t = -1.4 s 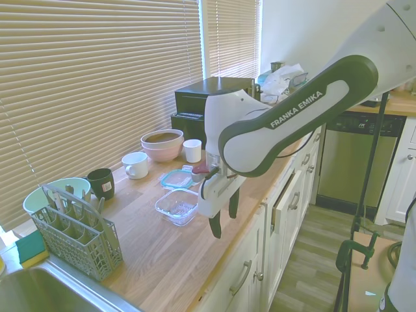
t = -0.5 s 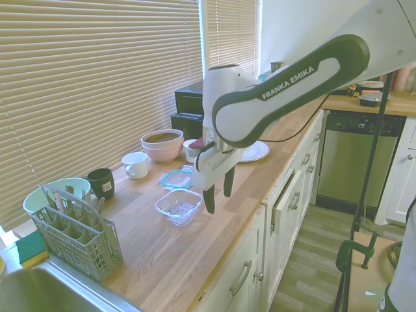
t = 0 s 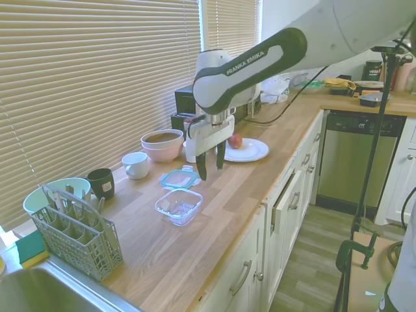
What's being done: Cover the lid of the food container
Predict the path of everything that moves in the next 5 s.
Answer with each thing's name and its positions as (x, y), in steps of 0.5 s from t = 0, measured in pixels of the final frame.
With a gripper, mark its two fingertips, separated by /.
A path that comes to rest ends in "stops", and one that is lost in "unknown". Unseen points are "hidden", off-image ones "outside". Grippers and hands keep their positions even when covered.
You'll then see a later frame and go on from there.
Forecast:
clear lid with teal rim: (179, 179) (179, 179) (179, 179) (179, 179) (179, 179) (179, 179) (179, 180) (178, 180) (177, 181) (175, 183) (170, 187)
robot gripper: (204, 180)/(220, 168) (197, 174)/(212, 163) (190, 168)/(204, 159) (185, 164)/(198, 156) (181, 167)/(194, 158) (181, 172)/(194, 163) (180, 175)/(193, 166) (178, 175)/(192, 167) (175, 178)/(188, 169) (173, 179)/(187, 171) (168, 181)/(182, 174)

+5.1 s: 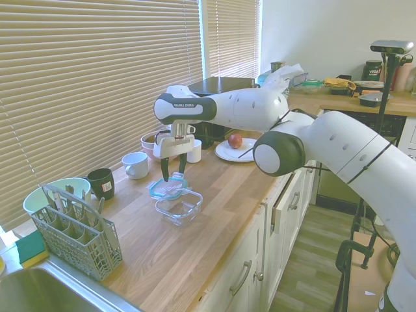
clear lid with teal rim: (168, 189) (166, 190) (164, 191) (162, 192) (160, 192) (157, 192) (154, 187) (157, 179) (161, 172) (165, 165) (177, 164)
robot gripper: (166, 181)/(181, 175) (167, 182)/(179, 177) (168, 183)/(178, 179) (168, 184)/(176, 181) (169, 184)/(173, 182) (168, 183)/(171, 182) (164, 174)/(167, 172) (163, 165)/(166, 164) (162, 157)/(165, 155) (164, 149)/(167, 147) (176, 148)/(179, 147)

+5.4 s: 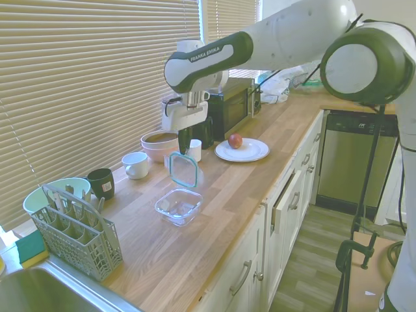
clear lid with teal rim: (184, 170) (194, 178) (200, 177) (198, 172) (197, 171) (195, 169) (194, 167) (189, 166) (183, 169) (181, 178) (185, 184)
robot gripper: (183, 155)/(187, 153) (195, 162)/(198, 160) (200, 162)/(204, 159) (197, 155)/(200, 152) (195, 153)/(198, 151) (192, 152)/(195, 149) (191, 150)/(194, 148) (186, 149)/(189, 147) (176, 155)/(179, 152) (171, 170)/(174, 167) (175, 179)/(178, 176)

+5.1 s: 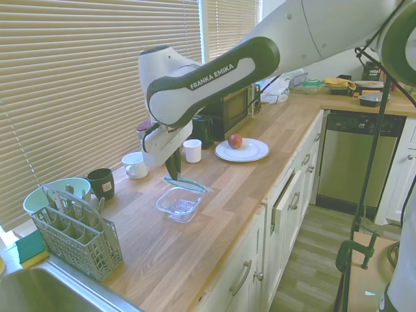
clear lid with teal rim: (186, 185) (183, 185) (180, 185) (181, 187) (185, 190) (185, 192) (180, 194) (176, 194) stops
clear glass food container: (179, 204) (178, 205) (178, 201) (178, 199) (178, 199) (178, 199) (174, 200) stops
robot gripper: (176, 181)/(179, 177) (172, 181)/(175, 178) (165, 184)/(168, 182) (167, 193)/(170, 190) (174, 199)/(177, 195) (174, 204)/(177, 200) (168, 207)/(171, 204) (163, 208)/(166, 205) (157, 207)/(160, 204) (159, 206)/(162, 203) (159, 206)/(164, 201)

